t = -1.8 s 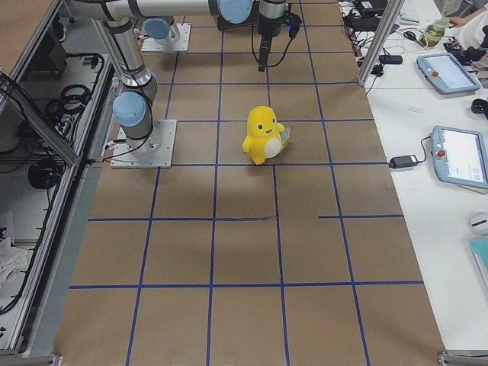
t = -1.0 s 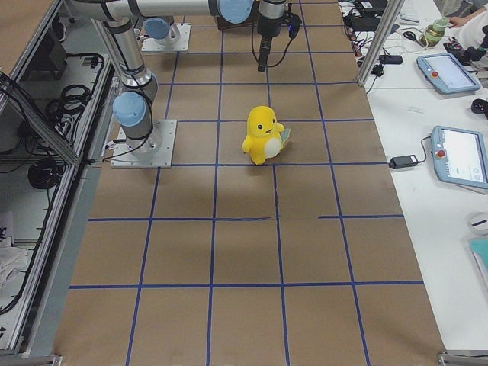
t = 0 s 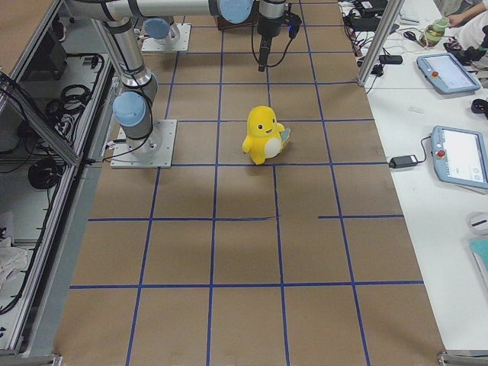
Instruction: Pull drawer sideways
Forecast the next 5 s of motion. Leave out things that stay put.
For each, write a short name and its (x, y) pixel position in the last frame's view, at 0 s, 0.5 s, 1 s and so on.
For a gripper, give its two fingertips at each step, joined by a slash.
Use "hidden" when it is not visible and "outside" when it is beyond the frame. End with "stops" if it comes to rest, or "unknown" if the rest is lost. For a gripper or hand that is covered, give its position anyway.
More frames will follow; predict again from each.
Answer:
robot's left gripper: outside outside outside outside/(244, 14) outside/(245, 17) outside/(252, 17) outside/(252, 15) outside/(248, 10) outside/(250, 9) outside/(249, 6) outside/(250, 3)

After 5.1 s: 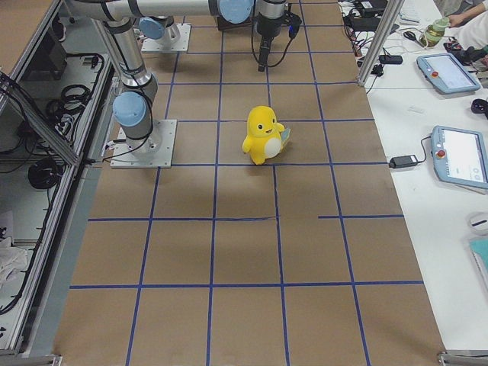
robot's left gripper: outside/(250, 3) outside/(250, 0) outside/(250, 0) outside/(250, 1) outside/(251, 2) outside/(251, 2) outside/(252, 3) (254, 1)/(253, 5) stops

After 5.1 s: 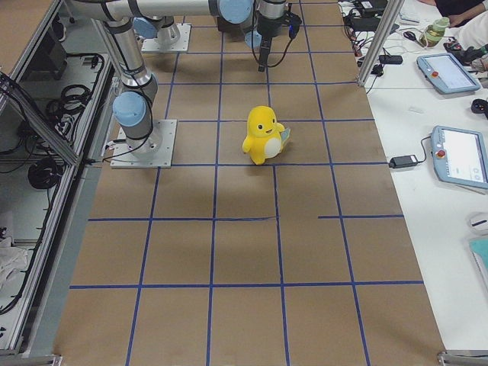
robot's left gripper: (254, 5)/(253, 8) (255, 5)/(254, 8) (256, 5)/(255, 8) (256, 6)/(255, 9) (256, 7)/(255, 10) (256, 7)/(255, 11) (256, 7)/(255, 11) (258, 0)/(254, 16) outside/(251, 12) outside/(249, 9) outside

